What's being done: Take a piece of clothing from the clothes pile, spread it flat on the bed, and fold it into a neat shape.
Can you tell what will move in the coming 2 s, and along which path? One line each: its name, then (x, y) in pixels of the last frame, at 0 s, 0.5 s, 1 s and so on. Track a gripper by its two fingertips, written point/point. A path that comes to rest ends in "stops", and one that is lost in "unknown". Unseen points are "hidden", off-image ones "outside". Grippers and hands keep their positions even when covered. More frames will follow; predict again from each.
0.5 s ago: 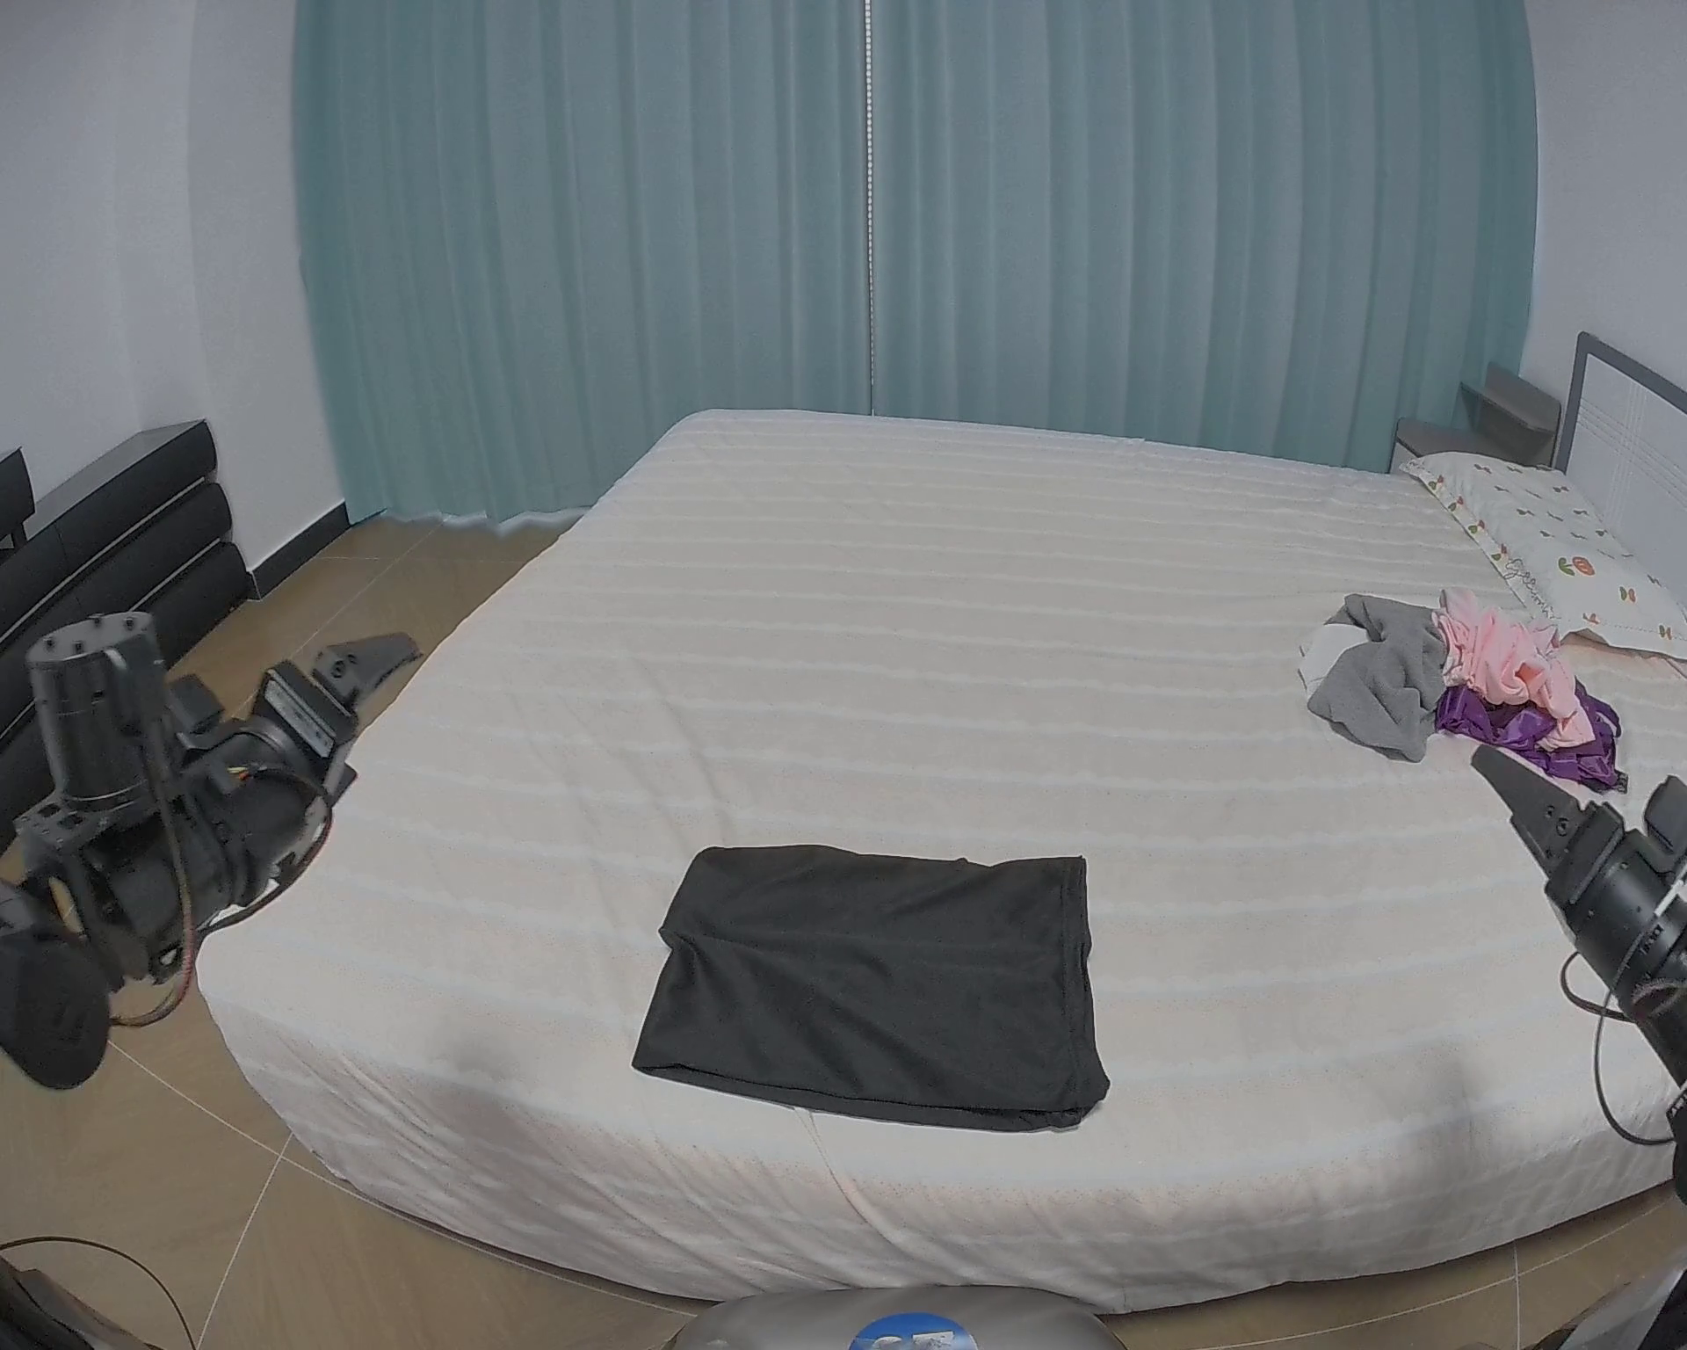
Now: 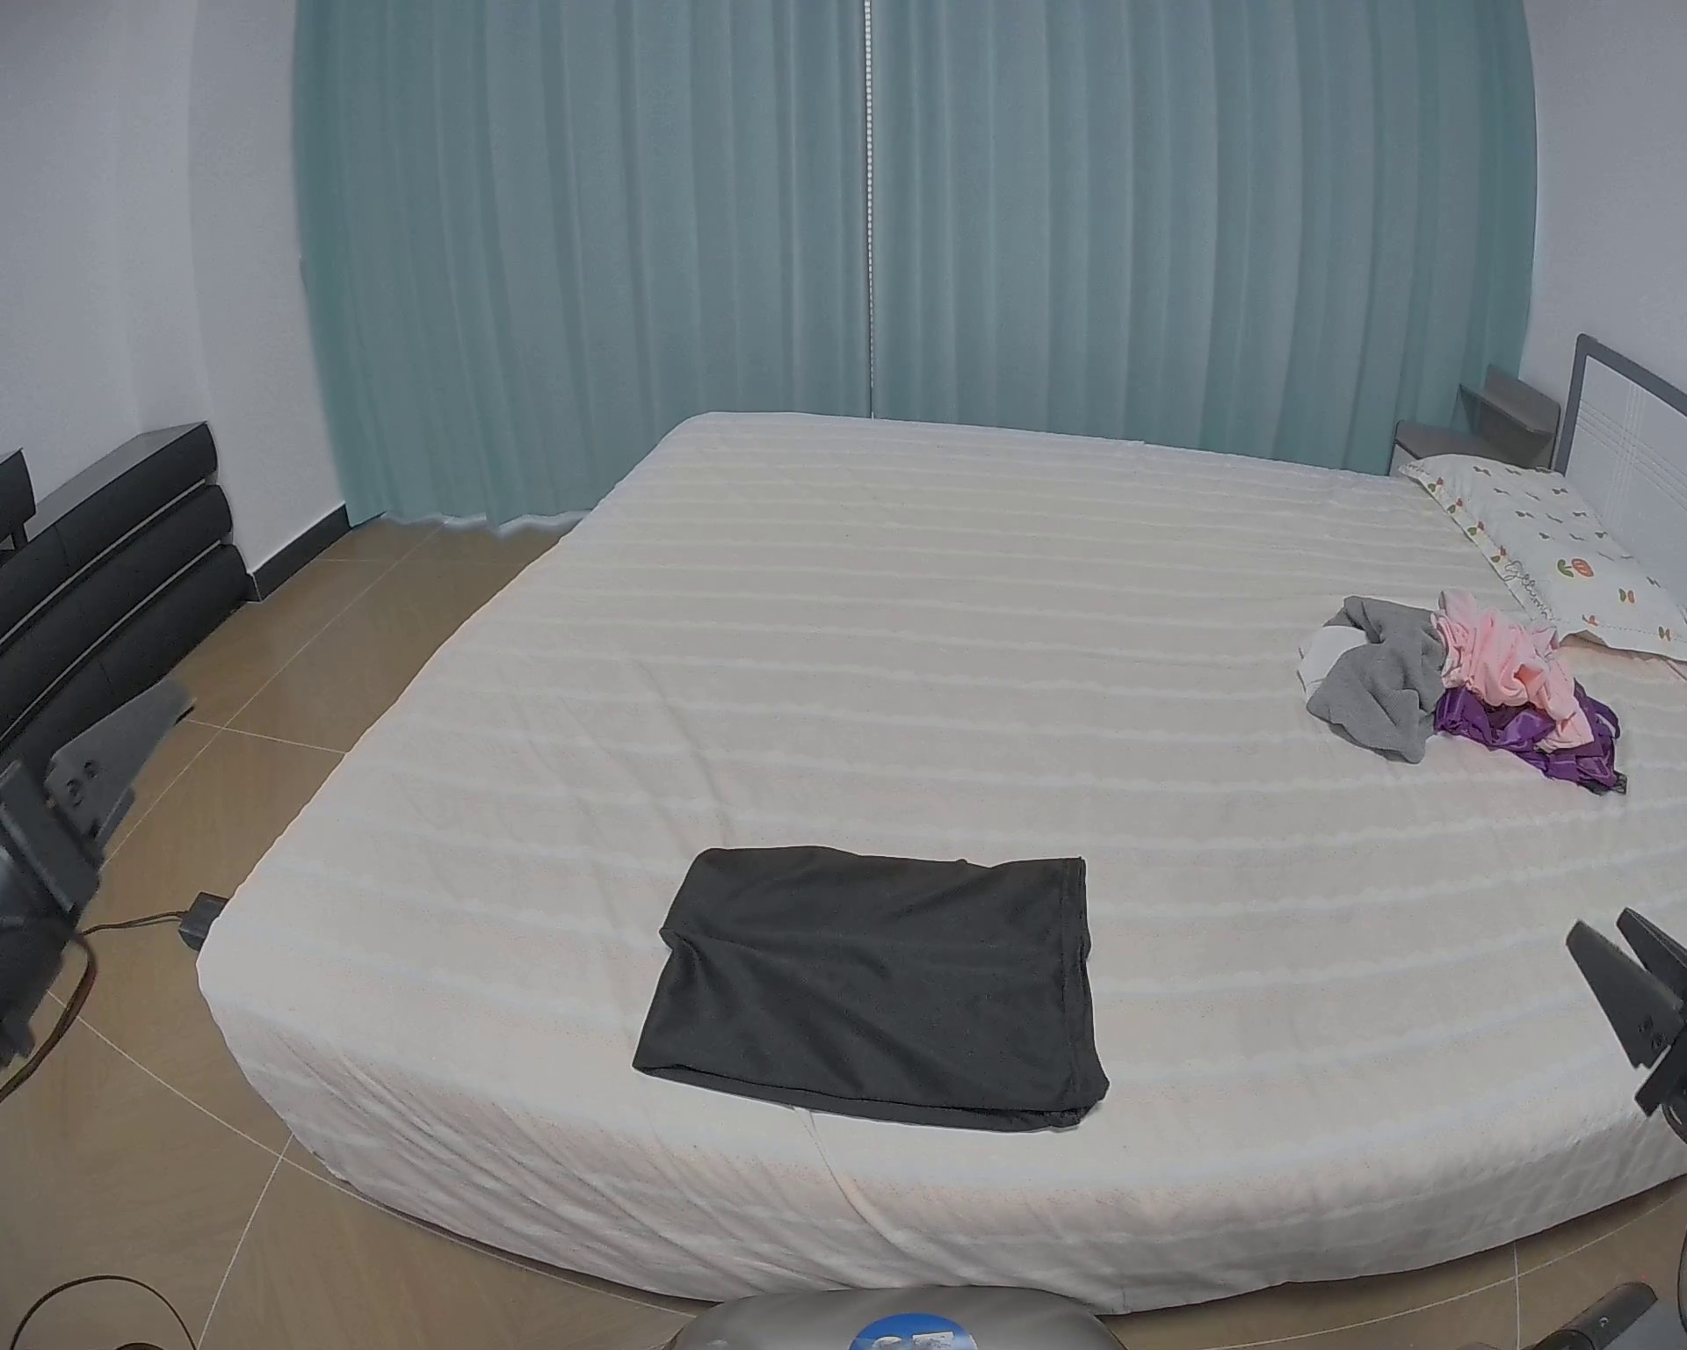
robot's left gripper: (123, 786)/(174, 689) outside outside/(97, 1102) (46, 1109)/(147, 1146) (82, 1125)/(196, 1186)
robot's right gripper: (1573, 927)/(1620, 919) (1670, 1041)/outside (1615, 1104)/outside (1584, 1135)/(1675, 1073) (1582, 1137)/(1673, 1074)

